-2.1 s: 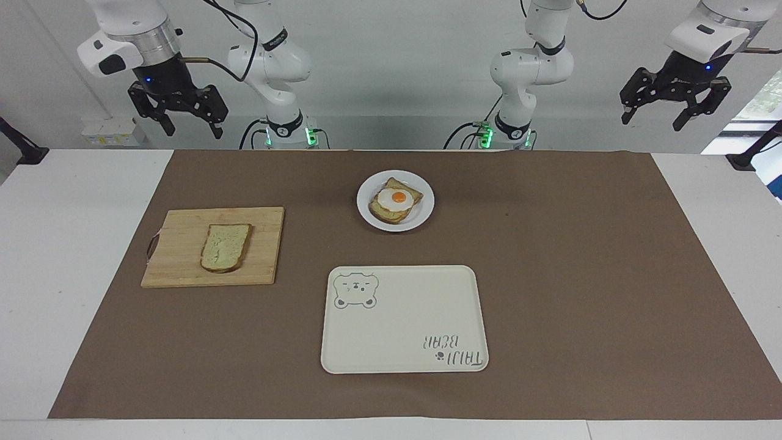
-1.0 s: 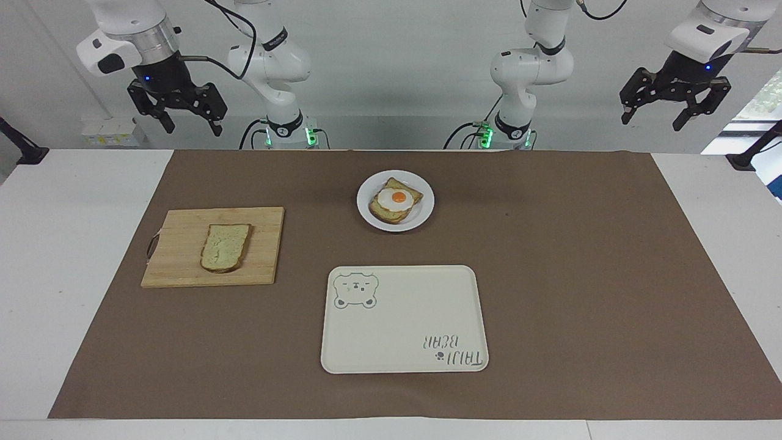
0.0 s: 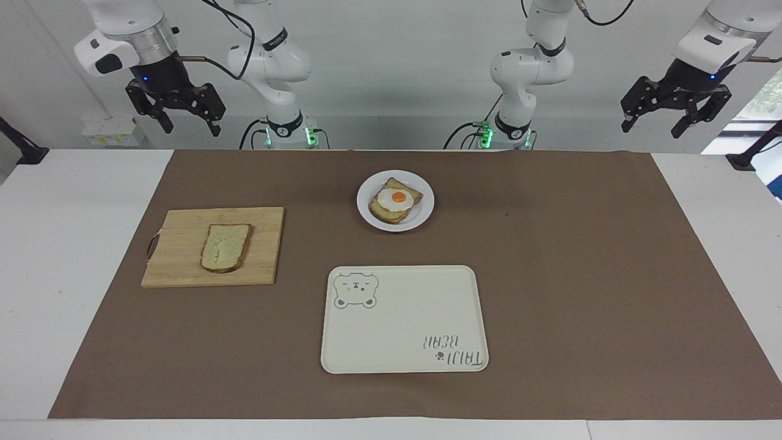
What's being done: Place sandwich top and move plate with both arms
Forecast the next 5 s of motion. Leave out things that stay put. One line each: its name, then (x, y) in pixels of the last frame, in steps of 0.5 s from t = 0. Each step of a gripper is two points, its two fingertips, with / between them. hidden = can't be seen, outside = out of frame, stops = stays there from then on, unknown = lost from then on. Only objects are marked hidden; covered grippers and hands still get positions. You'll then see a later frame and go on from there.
robot's left gripper: (627, 128)/(674, 133) (628, 128)/(674, 133) (628, 128)/(674, 133) (627, 128)/(674, 133) (626, 128)/(673, 133) (626, 127)/(672, 133) (626, 121)/(673, 127) (614, 127)/(659, 133) (604, 143)/(647, 149) stops
robot's right gripper: (171, 129)/(216, 133) (174, 129)/(217, 132) (175, 132)/(218, 136) (168, 134)/(210, 138) (163, 133)/(205, 137) (147, 159)/(189, 160) (146, 197)/(184, 196) (168, 218)/(197, 216) (174, 239)/(198, 237) (196, 254)/(213, 251) (205, 255)/(212, 254)

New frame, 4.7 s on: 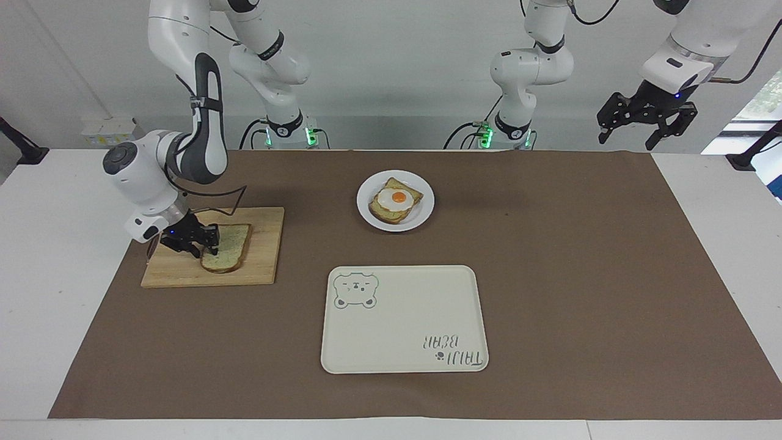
plain bread slice: (226, 247) (226, 246) (227, 224) (268, 223) (320, 226) (375, 207) (389, 202) (397, 202) stops
robot's left gripper: (604, 140)/(647, 146) (603, 140)/(647, 146) (603, 140)/(647, 146) (604, 140)/(648, 146) (604, 140)/(648, 146) (608, 140)/(651, 145) (607, 140)/(650, 145) (608, 139)/(652, 146) (612, 138)/(655, 147) (563, 142)/(595, 156) (520, 143)/(540, 159)
robot's right gripper: (203, 256)/(215, 254) (204, 250)/(210, 249) (207, 227)/(211, 226) (249, 228)/(253, 226) (314, 228)/(318, 228) (355, 210)/(359, 210) (369, 203)/(373, 203) (378, 201)/(384, 202) (358, 199)/(383, 201) (296, 198)/(327, 201) (205, 189)/(246, 191)

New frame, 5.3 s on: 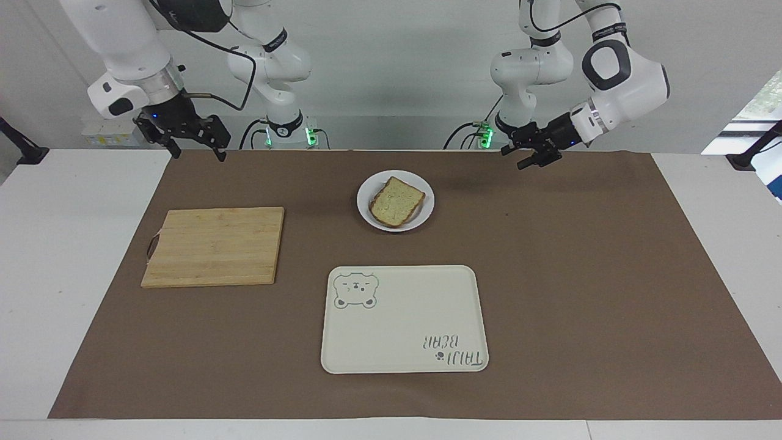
robot's left gripper: (503, 153)/(518, 167) (456, 165)/(468, 176) (435, 175)/(445, 185) (427, 184)/(435, 193) (423, 186)/(429, 192) (422, 189)/(427, 194) (421, 189)/(426, 194) (423, 193)/(424, 193) stops

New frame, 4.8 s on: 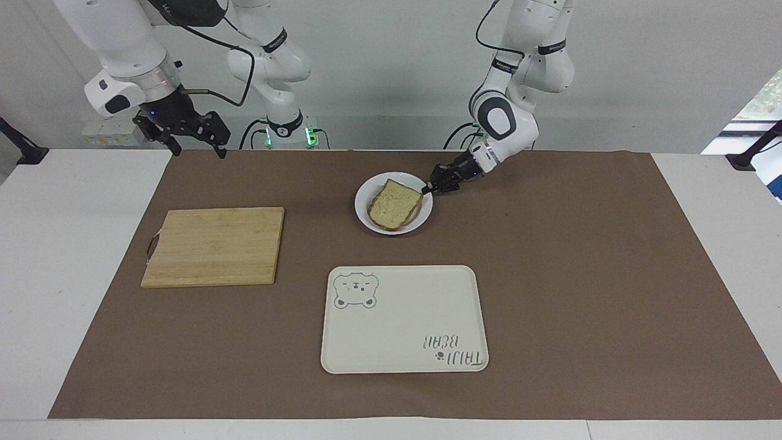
plain bread slice: (396, 204) (397, 209) (400, 213) (405, 233) (397, 265) (391, 293) (394, 301) (401, 306) stops
white round plate: (393, 203) (395, 208) (397, 212) (400, 231) (393, 262) (387, 290) (391, 297) (399, 302) stops
toast with fried egg: (393, 203) (395, 208) (397, 212) (402, 232) (393, 264) (387, 291) (391, 298) (399, 303) stops
robot's left gripper: (422, 194)/(423, 195) (423, 197)/(424, 198) (430, 202)/(431, 203) (434, 214)/(434, 215) (425, 243)/(426, 243) (419, 267)/(420, 268) (423, 275)/(424, 276) (434, 282)/(436, 283) (447, 281)/(466, 286) (460, 282)/(483, 287) (481, 288)/(504, 294)

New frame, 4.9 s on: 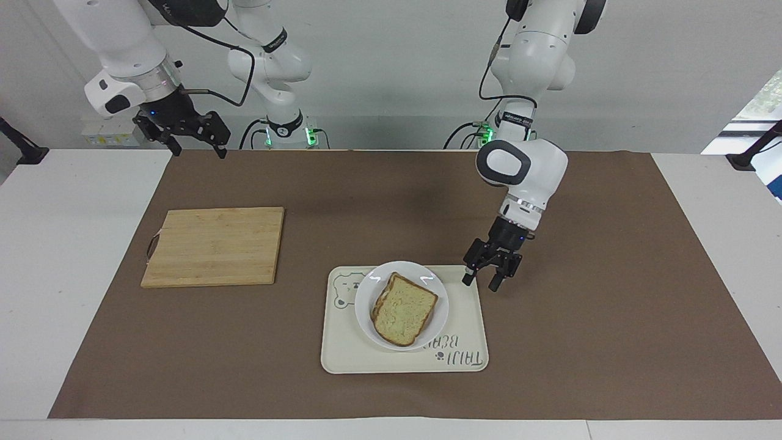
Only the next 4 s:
robot's left gripper: (475, 287)/(499, 293) (502, 290)/(523, 297) (529, 286)/(555, 294) (563, 258)/(595, 269) (584, 234)/(623, 245) (603, 197)/(646, 208) (597, 155)/(641, 164) (598, 152)/(641, 159) (600, 148)/(644, 153)

